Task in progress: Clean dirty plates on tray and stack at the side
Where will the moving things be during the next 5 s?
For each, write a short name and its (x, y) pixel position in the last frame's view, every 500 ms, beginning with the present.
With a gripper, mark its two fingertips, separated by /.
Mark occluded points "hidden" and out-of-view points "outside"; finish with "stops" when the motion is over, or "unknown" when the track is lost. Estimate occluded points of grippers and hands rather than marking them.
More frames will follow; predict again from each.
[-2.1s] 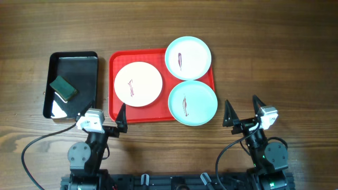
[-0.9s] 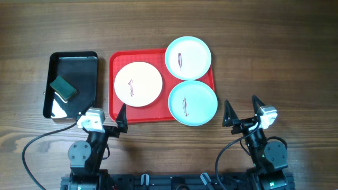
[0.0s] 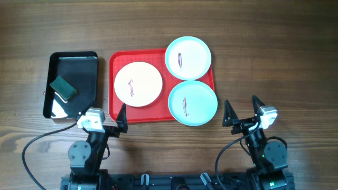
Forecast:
robot's left gripper: (96, 101)/(123, 104) (96, 101)/(123, 104) (92, 101)/(119, 102) (80, 97)/(111, 97) (91, 75)/(120, 74) (113, 73)/(136, 71) (69, 81)/(96, 70) (68, 81)/(94, 70) (53, 82)/(75, 69) (58, 90)/(73, 77) (56, 92)/(71, 78)
robot's right gripper: (227, 101)/(252, 96) (227, 101)/(252, 96) (227, 101)/(252, 96) (231, 98)/(259, 90) (217, 63)/(246, 56) (189, 63)/(211, 62) (158, 74)/(175, 73) (158, 79)/(166, 79) (161, 80)/(161, 80) stops

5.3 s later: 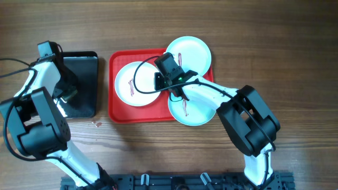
white plate: (138, 84) (137, 84) (140, 86) (142, 81) (145, 77) (143, 80) (146, 75) (142, 82) (140, 88) (143, 82) (139, 87)
green sponge: (64, 90) (72, 87) (86, 81) (115, 81) (134, 80) (139, 87) (142, 81) (135, 84) (136, 95) (151, 83) (132, 92)
robot's left gripper: (61, 93)/(71, 84) (70, 85)/(70, 85) (86, 73)/(86, 73) (121, 74)/(121, 74) (133, 75)/(133, 75) (145, 83)/(145, 83) (138, 84)/(138, 84) (138, 71)/(138, 71) (140, 94)/(140, 94) (155, 81)/(155, 81) (122, 90)/(122, 90)

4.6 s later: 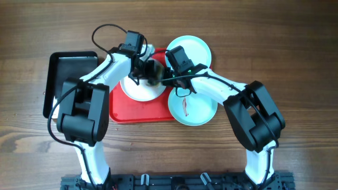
white plate: (144, 80) (138, 90) (144, 86) (144, 82) (145, 80) (157, 66) (158, 52) (172, 48) (207, 60) (241, 72) (255, 77)
green sponge: (155, 77) (124, 98) (137, 94) (150, 84) (116, 59) (111, 67) stops
robot's left gripper: (153, 75)/(153, 75) (122, 95)/(122, 95) (141, 91)/(141, 91) (155, 81)/(155, 81) (115, 54)/(115, 54) (109, 62)/(109, 62) stops
robot's right gripper: (166, 79)/(166, 79) (160, 83)/(160, 83) (164, 80)/(165, 80) (166, 78)/(166, 78) (168, 86)/(168, 86) (180, 64)/(180, 64) (179, 47)/(179, 47) (179, 45)/(179, 45) (216, 58)/(216, 59) (276, 86)/(278, 88) (221, 83)/(236, 87)

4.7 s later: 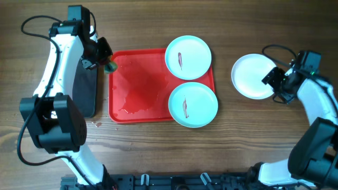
teal plate: (193, 105) (193, 105) (163, 98) (143, 96) (139, 92) (141, 84) (139, 85) (138, 89) (139, 91) (139, 92) (150, 90)
green sponge: (110, 67) (110, 67) (110, 67) (110, 67) (135, 93) (137, 89) (131, 88) (139, 90) (141, 83) (131, 71) (126, 67)
robot's left gripper: (108, 61)/(109, 61) (109, 61)/(109, 61) (108, 61)/(109, 61) (108, 61)/(109, 61) (134, 88)/(134, 88) (133, 84)/(133, 84) (146, 83)/(146, 83) (141, 101)/(141, 101) (122, 93)/(122, 93) (145, 79)/(145, 79) (118, 61)/(118, 61)
robot's right gripper: (264, 80)/(278, 92) (208, 100)/(221, 102) (216, 105)/(217, 105) (163, 93)/(167, 93) (162, 89)/(163, 89) (162, 87)/(162, 87) (163, 87)/(163, 87) (162, 90)/(162, 90) (159, 91)/(160, 91) (161, 90)/(161, 90) (175, 90)/(175, 90)

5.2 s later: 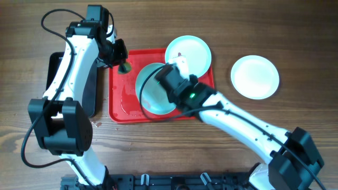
teal plate: (158, 89) (163, 62) (173, 72) (258, 73) (256, 76) stops
light blue plate: (188, 58) (188, 58) (188, 58) (188, 58) (188, 58) (188, 62) (187, 76) (185, 82) (184, 82) (184, 82) (176, 84)
robot's right gripper: (180, 82)/(181, 82) (176, 64)/(177, 64) (201, 65)/(202, 65) (282, 85)/(282, 85) (225, 47)/(234, 50) (200, 74)/(203, 75) (185, 101)/(187, 101) (205, 75)/(213, 75) (204, 72)/(213, 71) (195, 67)/(205, 66) (196, 80)/(201, 80)

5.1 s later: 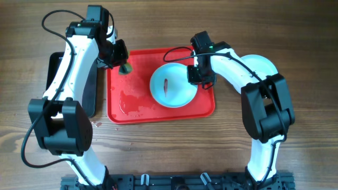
light blue plate: (174, 85) (155, 87) (151, 84) (150, 79) (147, 76) (149, 81) (149, 83) (148, 84) (180, 78) (182, 69) (178, 70)
green sponge: (125, 69) (132, 74) (140, 80) (146, 84) (141, 81) (144, 91) (142, 78) (140, 66) (130, 68) (132, 75) (133, 74)
robot's left gripper: (124, 62)/(125, 62) (133, 67)/(133, 66) (136, 76)/(136, 76) (147, 81)/(147, 81) (137, 78)/(137, 78) (146, 88)/(146, 88) (139, 70)/(139, 70) (140, 63)/(140, 63) (130, 62)/(130, 62) (131, 69)/(132, 69) (132, 69)/(132, 69)
robot's right gripper: (192, 83)/(195, 83) (177, 91)/(178, 91) (171, 80)/(171, 80) (171, 79)/(171, 79) (169, 79)/(169, 79) (170, 80)/(170, 80) (169, 79)/(170, 79) (171, 85)/(171, 85) (202, 75)/(202, 75) (202, 62)/(202, 62) (199, 73)/(199, 73)

